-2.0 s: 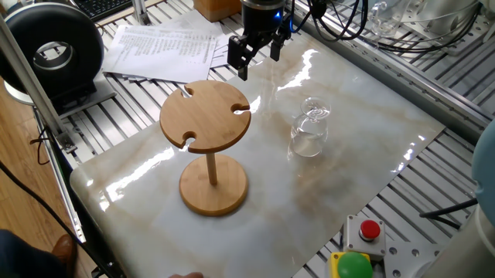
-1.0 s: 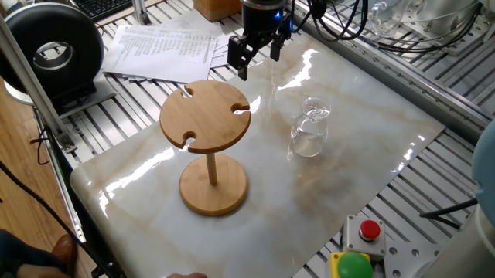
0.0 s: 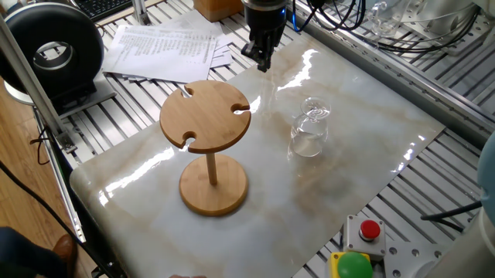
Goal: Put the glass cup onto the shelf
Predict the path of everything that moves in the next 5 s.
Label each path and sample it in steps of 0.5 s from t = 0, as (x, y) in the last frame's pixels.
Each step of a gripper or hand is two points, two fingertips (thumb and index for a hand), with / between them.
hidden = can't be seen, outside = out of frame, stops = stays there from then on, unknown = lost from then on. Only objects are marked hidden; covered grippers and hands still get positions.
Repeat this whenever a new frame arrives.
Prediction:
hand on the right: outside outside outside outside outside outside (183, 274)/(203, 268) (196, 241)/(218, 234) stops
gripper: (262, 71)/(262, 70) (266, 71)/(266, 71) (274, 71)/(275, 70) (273, 71)/(281, 57) (289, 82)/(297, 68) (289, 81)/(297, 67) (283, 83)/(293, 69) (295, 91)/(307, 67) (304, 105)/(314, 79) (303, 114)/(311, 88) (300, 117)/(308, 92)

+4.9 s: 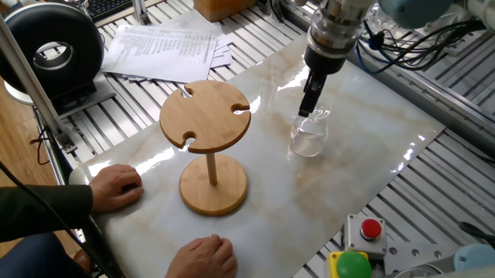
clear stemmed glass cup: (311, 130) (311, 130) (311, 130) (312, 130) (312, 129) (312, 120) (303, 90) (268, 62) (244, 46) (227, 42) (217, 48)
round wooden glass rack: (210, 147) (210, 147) (210, 147) (210, 147) (210, 147) (210, 147) (210, 147) (218, 149) (242, 142) (269, 124) (284, 113)
hand on the right: (196, 242)/(215, 236) (196, 242)/(215, 236) (196, 242)/(215, 236) (196, 242)/(215, 236) (201, 239)/(218, 233) (203, 230)/(227, 225) (196, 163)/(221, 158) (212, 170)/(228, 168) (236, 166)/(248, 163) (261, 151)/(273, 147) (270, 142)/(282, 140)
gripper: (301, 117)/(309, 91) (299, 120)/(307, 96) (304, 123)/(310, 100) (308, 124)/(314, 104) (308, 125)/(314, 106) (306, 114)/(314, 95) (299, 84)/(304, 63) (273, 58)/(274, 33) (243, 43)/(242, 16) (223, 42)/(223, 14) (216, 44)/(216, 17)

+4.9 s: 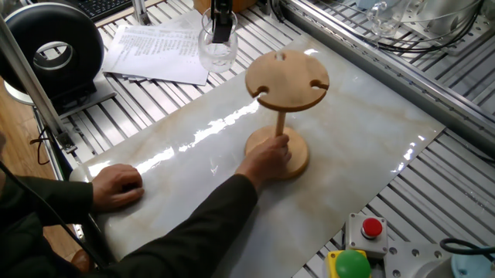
clear stemmed glass cup: (218, 43) (214, 66) (215, 86) (224, 101) (239, 113) (252, 117) (255, 114) (258, 113) (261, 111) (265, 109) (265, 107)
hand on the right: (275, 139)/(286, 137) (250, 156)/(263, 154) (211, 201)/(223, 198) (181, 236)/(192, 230) stops
gripper: (217, 44)/(216, 16) (209, 62)/(213, 37) (207, 77)/(218, 56) (218, 90)/(230, 71) (233, 99)/(244, 81) (247, 103)/(257, 83) (251, 102)/(260, 82) (250, 98)/(260, 78) (254, 96)/(262, 75) (259, 96)/(267, 76) (262, 95)/(268, 73)

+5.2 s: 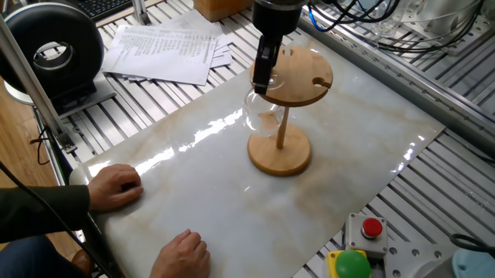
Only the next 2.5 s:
gripper: (261, 93)/(267, 71) (256, 90)/(262, 69) (258, 91)/(263, 63) (258, 92)/(264, 67) (264, 68)/(266, 64) (261, 56)/(261, 56)

